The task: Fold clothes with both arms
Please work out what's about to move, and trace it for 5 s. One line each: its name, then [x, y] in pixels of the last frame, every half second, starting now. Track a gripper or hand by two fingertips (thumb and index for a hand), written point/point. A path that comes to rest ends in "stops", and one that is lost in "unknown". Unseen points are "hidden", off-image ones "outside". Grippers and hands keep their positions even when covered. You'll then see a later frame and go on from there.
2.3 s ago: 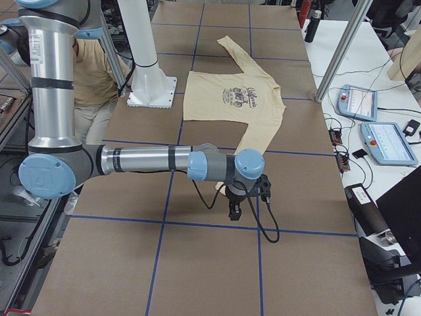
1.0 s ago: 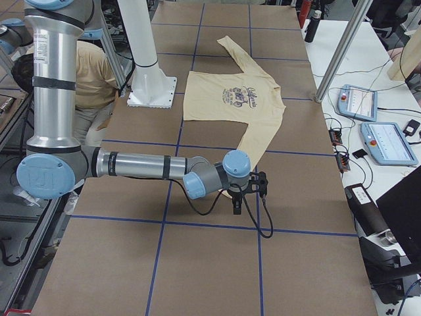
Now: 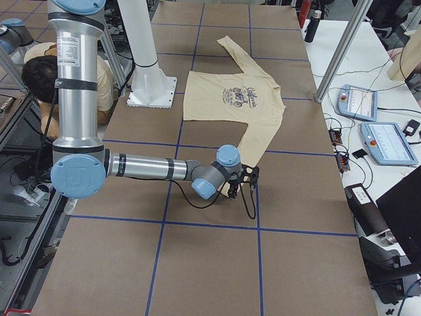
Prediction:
cream long-sleeve printed shirt: [241, 103] [241, 103] [241, 103] [241, 102] [240, 101] [240, 100] [238, 98] [237, 95] stops
hand on the right: outside outside outside outside outside [66, 114]/[62, 118] [66, 113]/[59, 117] [65, 112]/[56, 116] [65, 111]/[56, 115] [63, 106]/[52, 109] [60, 101]/[48, 102]
robot's right gripper: [240, 179]/[235, 195] [238, 185]/[233, 199] [235, 190]/[232, 200] [233, 195]/[233, 195] [240, 172]/[240, 172] [252, 123]/[252, 124] [256, 80]/[256, 80] [252, 58]/[252, 58] [248, 55]/[248, 56] [255, 51]/[254, 52] [265, 43]/[257, 52]

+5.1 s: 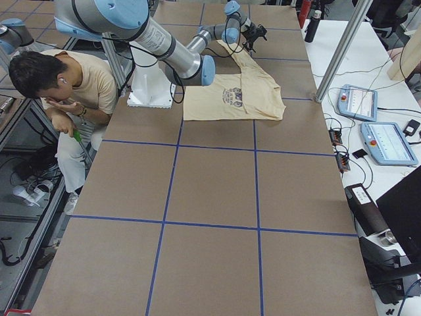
robot's left gripper: outside/[229, 2] [233, 10]/[228, 15] [230, 21]/[225, 25] [229, 27]/[224, 31] [231, 33]/[226, 36] [229, 36]/[225, 38] [227, 37]/[224, 39] [225, 38]/[225, 38] [231, 39]/[231, 39] [242, 52]/[242, 52] [262, 69]/[262, 69]
robot's right gripper: [265, 42]/[256, 52] [259, 52]/[249, 63] [251, 67]/[242, 79] [250, 71]/[242, 84] [250, 71]/[241, 84] [249, 73]/[241, 85] [249, 72]/[240, 85] [248, 72]/[240, 84] [244, 83]/[236, 96] [245, 108]/[238, 122] [247, 146]/[244, 161]

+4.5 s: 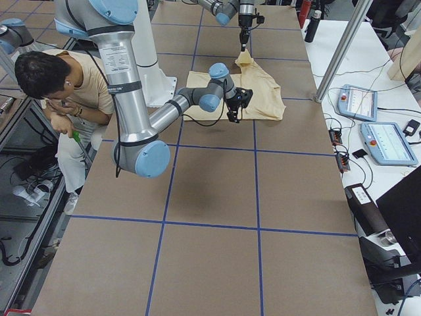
hand on the right: [60, 101]/[48, 101] [59, 101]/[46, 103] [59, 102]/[47, 104] [59, 103]/[47, 105] [60, 104]/[48, 106] [62, 107]/[50, 108] stops
robot's left gripper: [242, 52]/[242, 52] [262, 69]/[262, 69] [271, 86]/[271, 86] [272, 92]/[273, 92] [262, 87]/[269, 87] [251, 70]/[256, 69] [244, 57]/[248, 56] stops
robot's right gripper: [245, 109]/[238, 122] [247, 146]/[244, 162] [248, 173]/[247, 190] [248, 175]/[247, 192] [242, 147]/[238, 163] [224, 112]/[215, 125] [207, 107]/[197, 118] [200, 110]/[189, 120] [195, 111]/[185, 119] [194, 111]/[184, 120] [192, 113]/[182, 121]

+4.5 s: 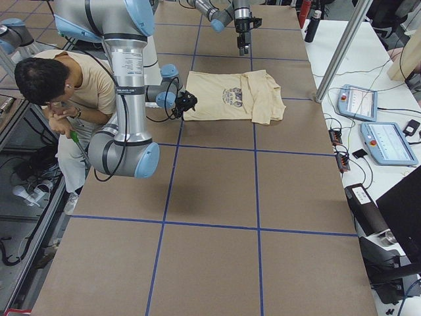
robot's left gripper: [242, 56]/[246, 55] [242, 56]/[246, 55] [243, 56]/[247, 54] [243, 56]/[247, 54] [240, 53]/[244, 51] [221, 55]/[225, 56] [196, 66]/[200, 71] [188, 69]/[191, 75] stops
robot's right gripper: [194, 111]/[184, 120] [192, 113]/[182, 121] [191, 115]/[183, 121] [188, 118]/[186, 120] [185, 117]/[185, 117] [177, 115]/[177, 115] [173, 114]/[173, 114] stops

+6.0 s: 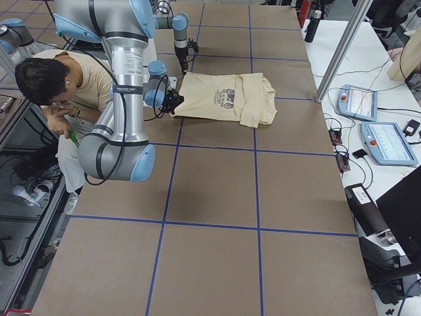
green-handled stick: [86, 157] [86, 157] [86, 157] [86, 157] [86, 157] [85, 157] [85, 157] [85, 157] [84, 158] [81, 159] [79, 151]
hand on the left: [70, 130]/[67, 138] [71, 130]/[68, 138] [71, 130]/[68, 138] [71, 130]/[68, 138] [71, 130]/[67, 138] [70, 130]/[67, 138] [70, 131]/[67, 139] [69, 131]/[66, 139] [65, 130]/[62, 138] [57, 127]/[54, 134] [58, 121]/[55, 128]
hand on the right: [59, 104]/[49, 107] [60, 106]/[50, 109] [61, 107]/[51, 110] [62, 107]/[53, 111] [61, 107]/[52, 112] [60, 107]/[51, 112] [60, 108]/[51, 113] [60, 109]/[52, 113] [58, 114]/[51, 119] [56, 123]/[50, 129] [58, 118]/[51, 126]
robot's left gripper: [184, 73]/[185, 75] [185, 74]/[185, 74] [184, 71]/[185, 74] [184, 71]/[185, 74] [184, 72]/[185, 74] [184, 72]/[185, 74] [184, 72]/[185, 74] [184, 72]/[185, 74] [185, 73]/[185, 73] [185, 71]/[185, 71] [184, 65]/[184, 65]

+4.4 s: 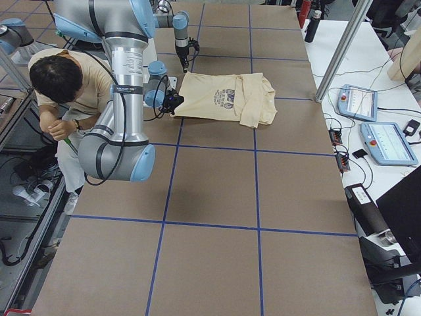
green-handled stick: [82, 161] [79, 153] [77, 146] [74, 148] [69, 152] [69, 147] [68, 150] [69, 153] [70, 154] [71, 152] [72, 149]
hand on the left: [57, 129]/[54, 136] [58, 123]/[55, 130] [58, 116]/[56, 124] [55, 119]/[50, 128] [50, 125]/[43, 134] [52, 120]/[46, 127] [50, 129]/[45, 136] [50, 136]/[46, 144] [51, 140]/[50, 148] [57, 141]/[56, 149] [64, 142]/[61, 150]
hand on the right: [55, 124]/[49, 130] [58, 119]/[51, 127] [60, 115]/[52, 124] [57, 117]/[48, 129] [54, 121]/[43, 136] [59, 136]/[54, 146] [57, 126]/[48, 140] [55, 123]/[45, 138] [53, 125]/[47, 138] [53, 123]/[49, 135] [55, 122]/[50, 132]

